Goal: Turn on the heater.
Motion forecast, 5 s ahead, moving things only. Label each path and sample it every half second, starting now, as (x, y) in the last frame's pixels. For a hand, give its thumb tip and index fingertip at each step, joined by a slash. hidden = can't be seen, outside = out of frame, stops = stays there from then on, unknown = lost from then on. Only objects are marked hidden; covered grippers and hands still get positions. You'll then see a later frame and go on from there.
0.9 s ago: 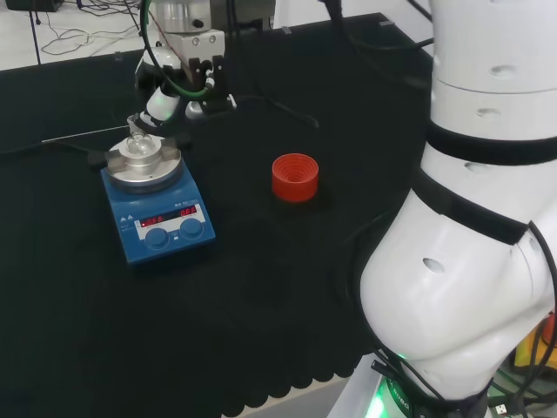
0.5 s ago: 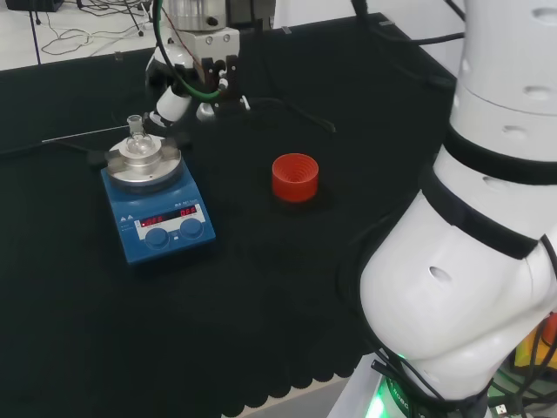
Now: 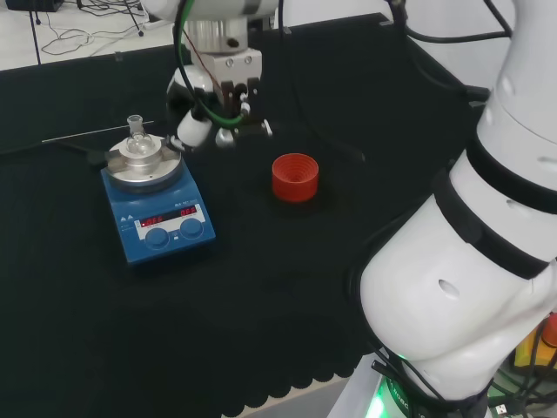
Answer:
five-fingered robot hand: (168, 142)/(173, 122) (176, 179)/(170, 152) (180, 201)/(167, 179) (174, 216)/(158, 188) (175, 229)/(154, 202) (176, 241)/(150, 215) (178, 247)/(150, 222) (181, 249)/(154, 226) (184, 250)/(158, 229) stops

